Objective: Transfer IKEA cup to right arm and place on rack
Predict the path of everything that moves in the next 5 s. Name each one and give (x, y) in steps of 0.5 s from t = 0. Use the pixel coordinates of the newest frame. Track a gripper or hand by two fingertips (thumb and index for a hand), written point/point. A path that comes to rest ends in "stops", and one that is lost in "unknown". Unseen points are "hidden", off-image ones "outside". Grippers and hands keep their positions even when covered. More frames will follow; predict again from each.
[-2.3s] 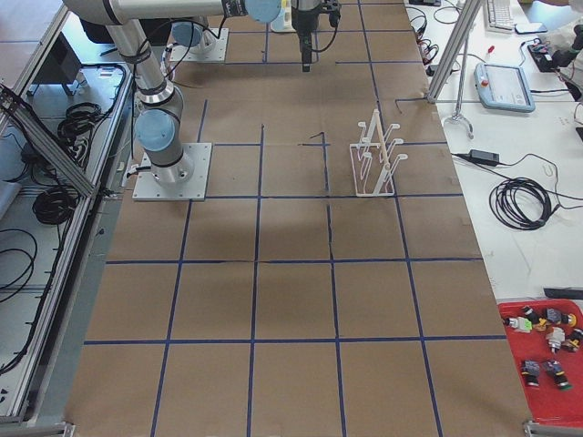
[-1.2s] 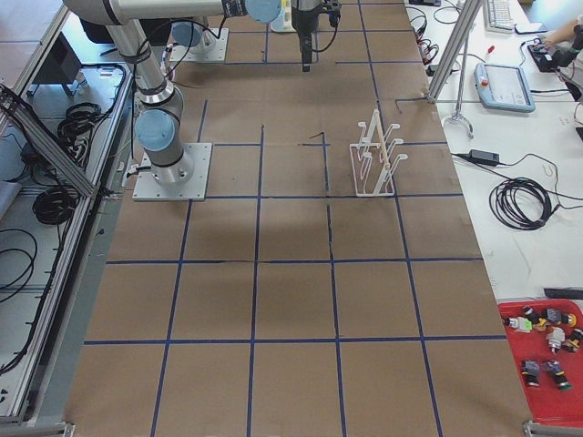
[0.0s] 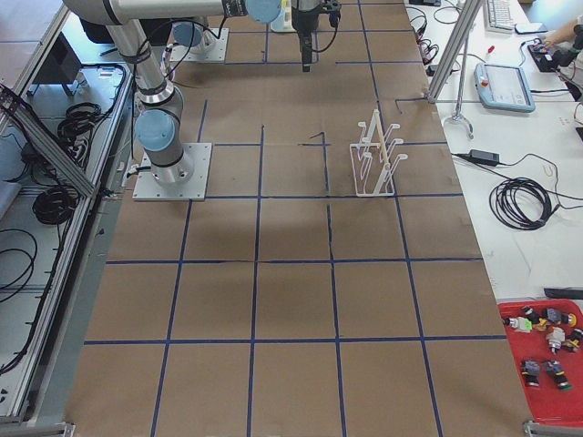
white cup: (292, 16) (292, 16) (292, 16) (292, 16) hidden hidden hidden (292, 16) (300, 10) (308, 4) hidden
robot's left gripper: outside outside outside outside outside/(310, 8) (309, 9)/(308, 18) (308, 13)/(308, 21) (309, 17)/(309, 20) (312, 8)/(312, 8) outside outside
robot's right gripper: (305, 54)/(306, 71) (305, 53)/(307, 70) (306, 52)/(306, 69) (313, 49)/(308, 68) (312, 49)/(306, 71) (302, 47)/(288, 69) (316, 43)/(302, 65) (322, 40)/(307, 61) (314, 44)/(297, 63) (314, 42)/(298, 61) (318, 30)/(304, 53)

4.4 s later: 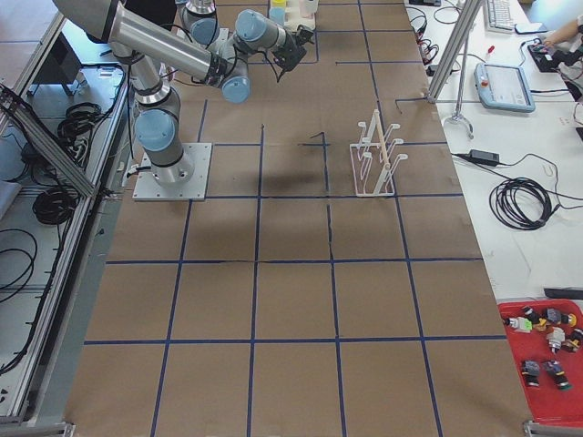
white cup: (308, 4) hidden hidden hidden (348, 7) (342, 14) (337, 20) (333, 25) (332, 28) stops
human hand: (547, 46)/(540, 42) (547, 46)/(540, 42) (547, 46)/(540, 42) (547, 46)/(540, 42) (547, 46)/(540, 42) (547, 46)/(540, 42) (547, 46)/(540, 42) (547, 46)/(540, 42) (547, 46)/(540, 43) (549, 42)/(542, 39) (555, 29)/(548, 25)
robot's left gripper: outside outside outside outside (344, 4)/(344, 4) (332, 16)/(332, 16) (327, 22)/(326, 22) (322, 26)/(322, 27) stops
robot's right gripper: (313, 43)/(297, 63) (317, 34)/(303, 56) (320, 24)/(308, 48) (325, 24)/(313, 49) (326, 26)/(313, 51) (326, 28)/(313, 52) (326, 32)/(314, 55) (326, 29)/(313, 51) (331, 30)/(315, 49) (340, 23)/(325, 43) (344, 24)/(328, 43)

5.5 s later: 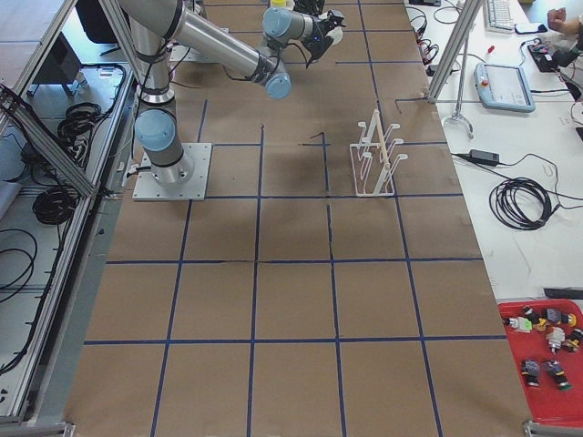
white cup: (333, 33) (333, 32) (335, 32) (341, 34) (347, 35) (357, 42) (373, 58) (389, 77) (403, 98) (406, 110) (401, 116)
human hand: (560, 15)/(554, 12) (555, 36)/(549, 32) (551, 51)/(545, 47) stops
robot's left gripper: (321, 27)/(321, 27) (321, 27)/(321, 27) (322, 27)/(321, 27) (329, 21)/(315, 24) (340, 4)/(324, 9) outside/(335, 6) outside outside outside outside outside
robot's right gripper: (345, 27)/(329, 45) (344, 28)/(332, 42) (344, 27)/(332, 41) (344, 28)/(333, 41) (350, 28)/(339, 42) (368, 36)/(360, 54) (382, 52)/(379, 72) (406, 72)/(409, 89) (418, 91)/(423, 106) (413, 102)/(418, 116) (409, 105)/(413, 120)

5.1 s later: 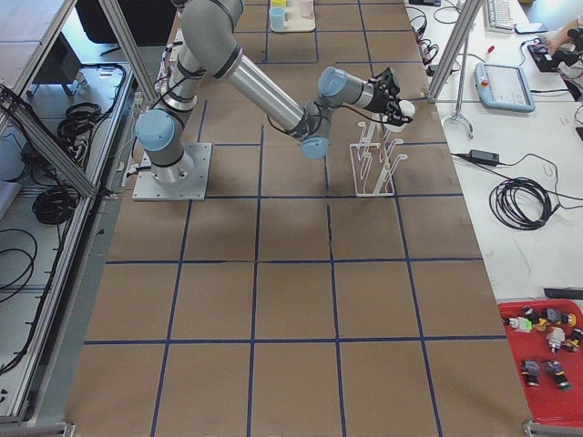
white cup: (400, 117) (396, 121) (393, 131) stops
light blue cup: (277, 19) (277, 19) (277, 19) (277, 19) (277, 19) (277, 18) (278, 17) (284, 6) hidden hidden hidden
robot's left gripper: outside outside outside/(284, 0) (285, 4)/(285, 13) (281, 12)/(281, 22) (281, 14)/(281, 22) (281, 19)/(281, 19) (285, 8)/(285, 8) outside outside outside
robot's right gripper: (408, 106)/(412, 121) (404, 106)/(409, 123) (403, 103)/(409, 124) (402, 82)/(409, 102) (390, 47)/(397, 69) (369, 41)/(366, 69) (353, 39)/(343, 67) (350, 36)/(340, 62) (351, 42)/(340, 67) stops

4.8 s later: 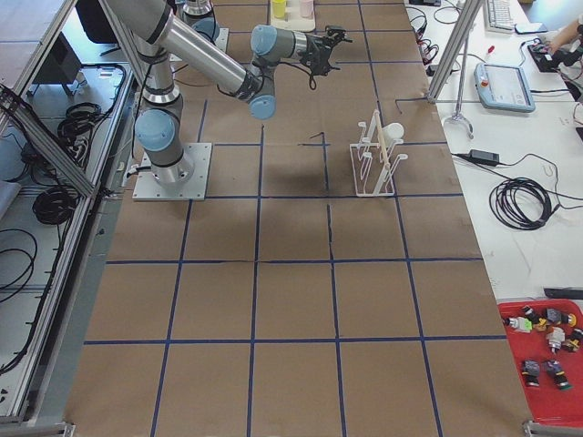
light blue cup: hidden hidden hidden (338, 19) (335, 22) (333, 25) (332, 28) stops
robot's left gripper: outside outside (342, 10)/(342, 10) (327, 19)/(326, 19) (326, 20)/(325, 20) (323, 24)/(322, 24) stops
robot's right gripper: (352, 43)/(340, 67) (350, 39)/(338, 63) (346, 34)/(333, 56) (343, 35)/(331, 57) (343, 39)/(329, 60) (340, 34)/(326, 54) (339, 28)/(324, 48) (340, 24)/(326, 44) (345, 23)/(330, 43) stops

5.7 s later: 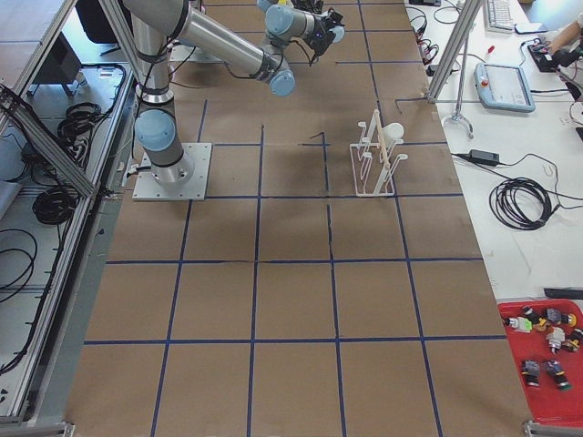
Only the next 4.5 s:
light blue cup: (334, 32) (334, 32) (336, 31) (344, 35) (364, 49) (384, 80) (404, 112) (418, 139) (415, 148) (411, 147)
robot's left gripper: (322, 25)/(322, 25) (324, 24)/(320, 25) (331, 19)/(313, 22) (342, 7)/(328, 11) (353, 2)/(350, 5) (352, 11)/(354, 19) outside/(331, 5) outside stops
robot's right gripper: (344, 26)/(332, 41) (343, 27)/(333, 41) (343, 26)/(333, 40) (350, 27)/(339, 41) (372, 38)/(363, 56) (388, 59)/(385, 79) (413, 98)/(415, 116) (427, 129)/(431, 146) (423, 140)/(427, 156) (419, 138)/(423, 153)

